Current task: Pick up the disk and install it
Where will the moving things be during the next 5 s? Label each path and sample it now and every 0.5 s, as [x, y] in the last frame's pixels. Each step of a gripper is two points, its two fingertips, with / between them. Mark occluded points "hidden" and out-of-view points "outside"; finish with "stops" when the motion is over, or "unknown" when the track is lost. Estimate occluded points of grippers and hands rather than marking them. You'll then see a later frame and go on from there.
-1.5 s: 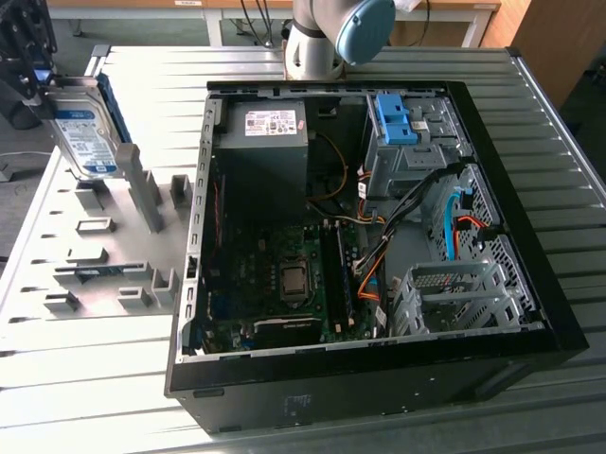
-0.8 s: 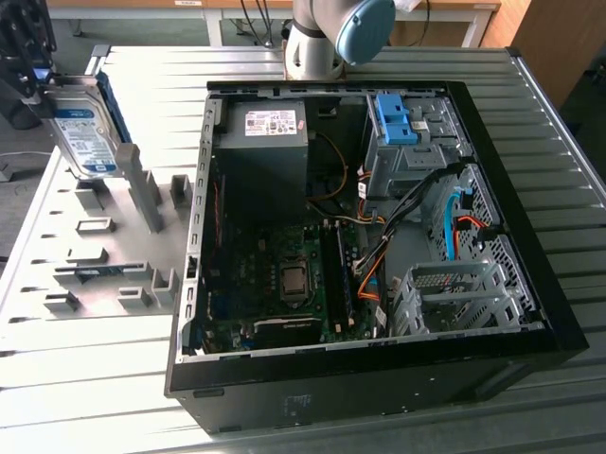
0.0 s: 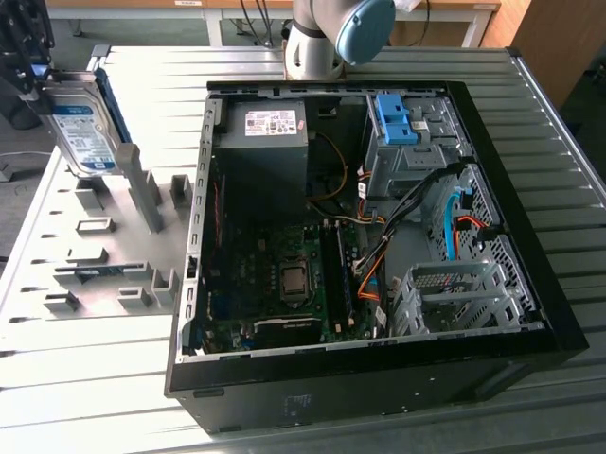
hard disk in blue caddy: [85, 124] [84, 121] [83, 119] [82, 116] [80, 113] [79, 112] [79, 111] [78, 110] stops
black robot gripper: [41, 112]/[49, 97] [39, 109]/[48, 95] [38, 106]/[46, 92] [36, 104]/[45, 89] [35, 101]/[44, 87] [34, 100]/[42, 85] [32, 98]/[41, 84] [32, 97]/[40, 83] stops

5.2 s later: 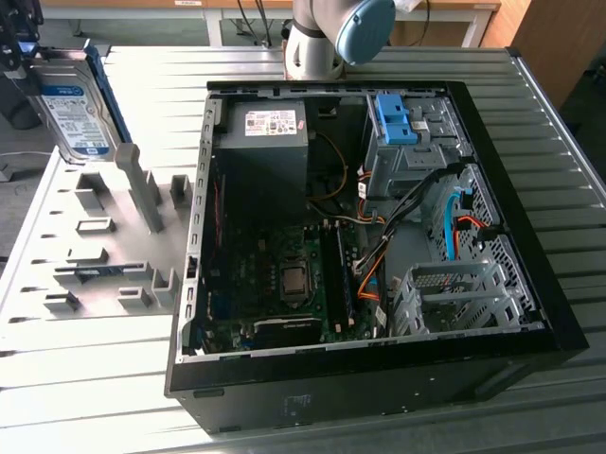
hard disk in blue caddy: [76, 106] [75, 105] [75, 104] [75, 103] [74, 102] [73, 100] [73, 99] [72, 97] [71, 95] stops
black robot gripper: [29, 93]/[38, 78] [29, 91]/[37, 77] [28, 90]/[37, 76] [27, 90]/[36, 76] [26, 89]/[36, 75] [26, 87]/[35, 73] [25, 85]/[34, 71] [24, 84]/[33, 69] [23, 82]/[32, 68] stops

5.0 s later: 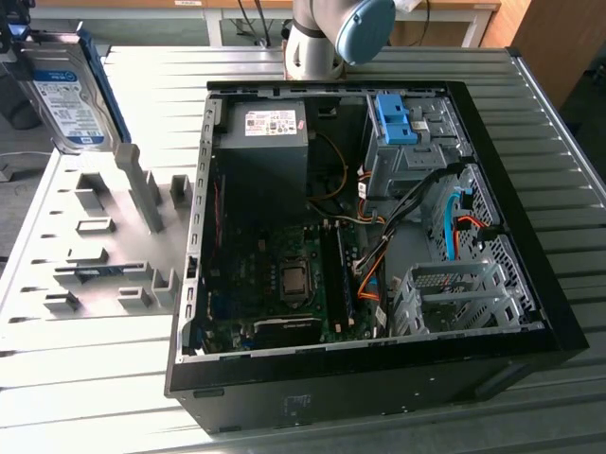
hard disk in blue caddy: [69, 92] [68, 90] [68, 89] [67, 88] [67, 87] [66, 84] [63, 79] [61, 74] [58, 70] [54, 63] [50, 55]
black robot gripper: [21, 78]/[30, 64] [20, 77]/[29, 63] [19, 75]/[29, 61] [18, 74]/[28, 60] [17, 72]/[27, 58] [16, 70]/[26, 56] [13, 64]/[22, 50] [10, 60]/[19, 45] [7, 54]/[16, 40] [3, 47]/[12, 32] [1, 39]/[8, 24]

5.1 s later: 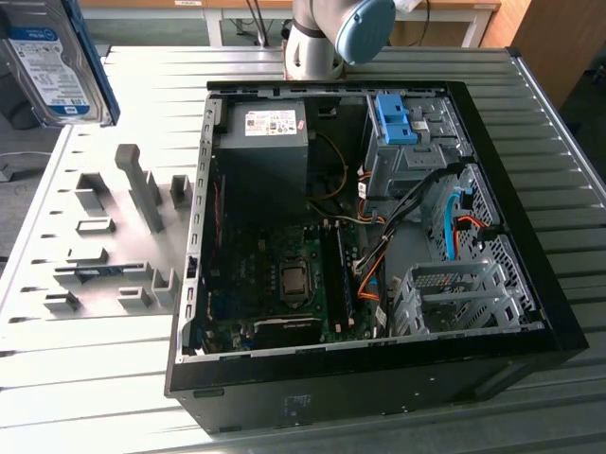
hard disk in blue caddy: [49, 53] [46, 45] [42, 37] [37, 27] [31, 14] [26, 5] [24, 2] stops

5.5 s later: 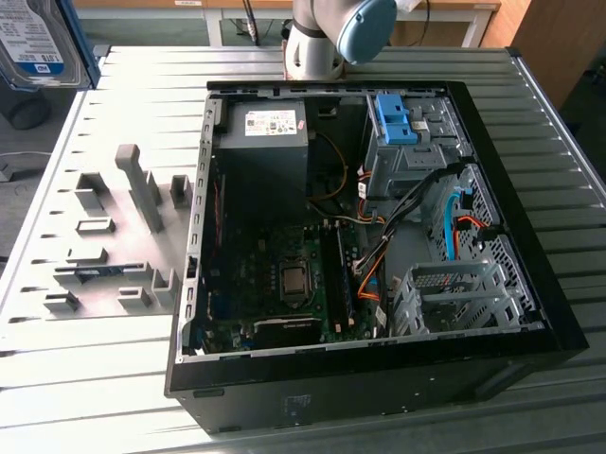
hard disk in blue caddy: [20, 5] [23, 5] [26, 5] [28, 5] [37, 5] [46, 5] [57, 5] stops

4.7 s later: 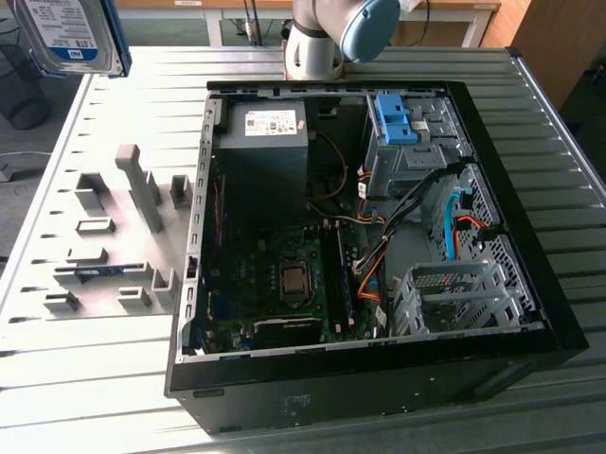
hard disk in blue caddy: [54, 0] [57, 0] [61, 0] [65, 0] [68, 0] [71, 0] [74, 0] [77, 0] [81, 0] [85, 0] [89, 0]

